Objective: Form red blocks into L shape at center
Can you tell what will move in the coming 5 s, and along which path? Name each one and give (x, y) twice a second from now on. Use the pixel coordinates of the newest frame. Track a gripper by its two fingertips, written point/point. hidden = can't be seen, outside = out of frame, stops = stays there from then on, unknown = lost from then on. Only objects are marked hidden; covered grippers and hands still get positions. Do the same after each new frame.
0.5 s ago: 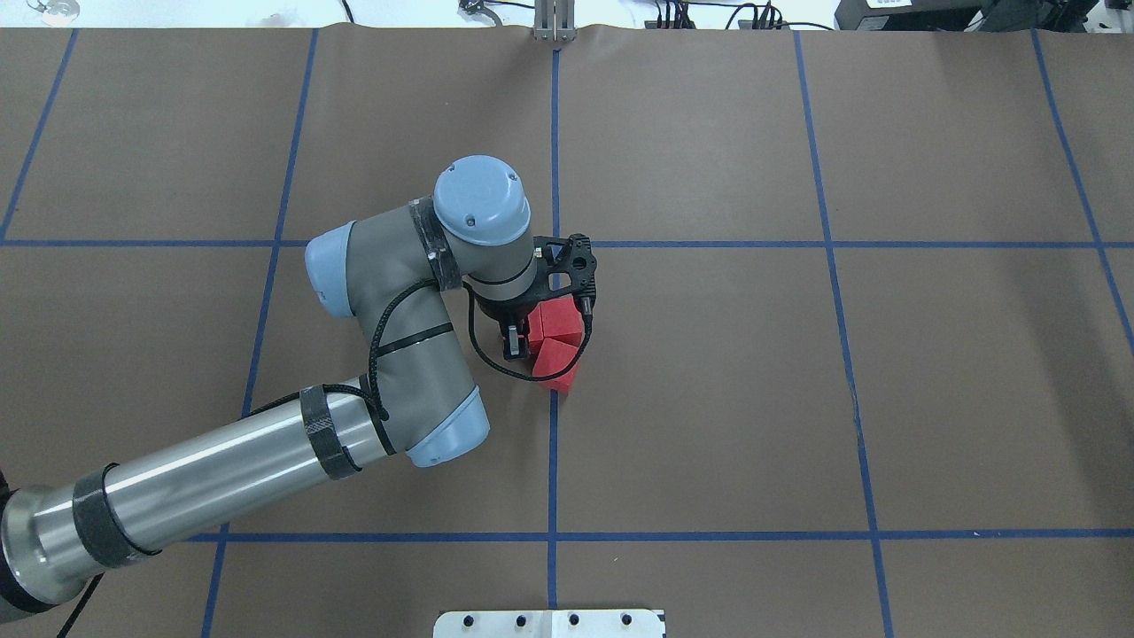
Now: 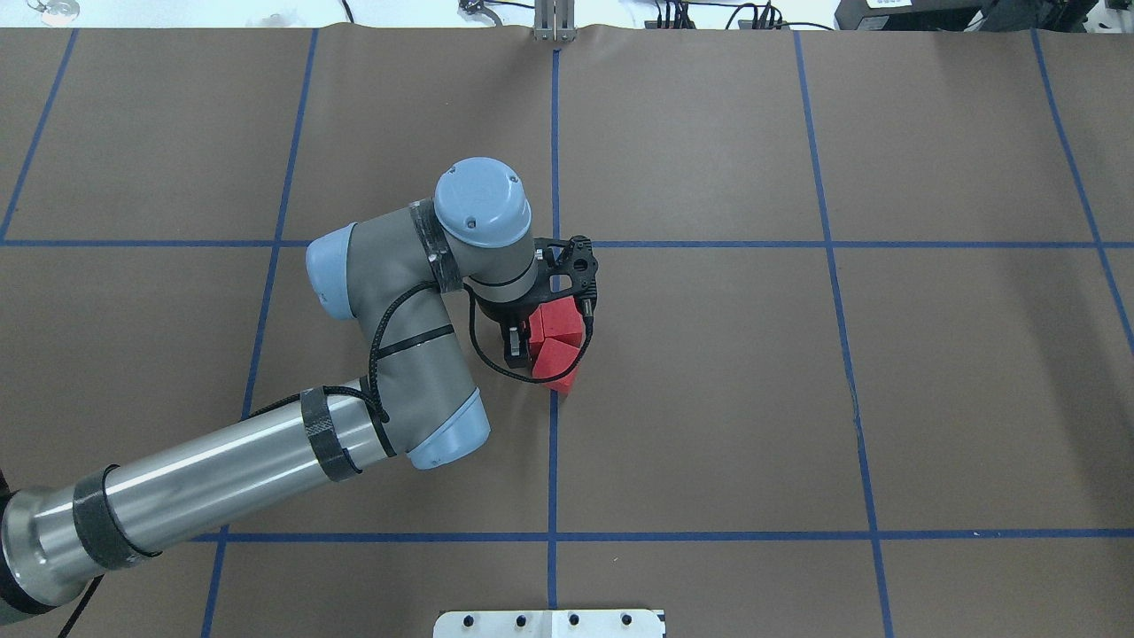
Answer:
robot's left gripper: (524, 312)/(526, 357) (525, 300)/(529, 360) (523, 266)/(526, 331) (413, 187)/(425, 251) (257, 165)/(298, 215) (68, 216)/(126, 247) outside outside stops

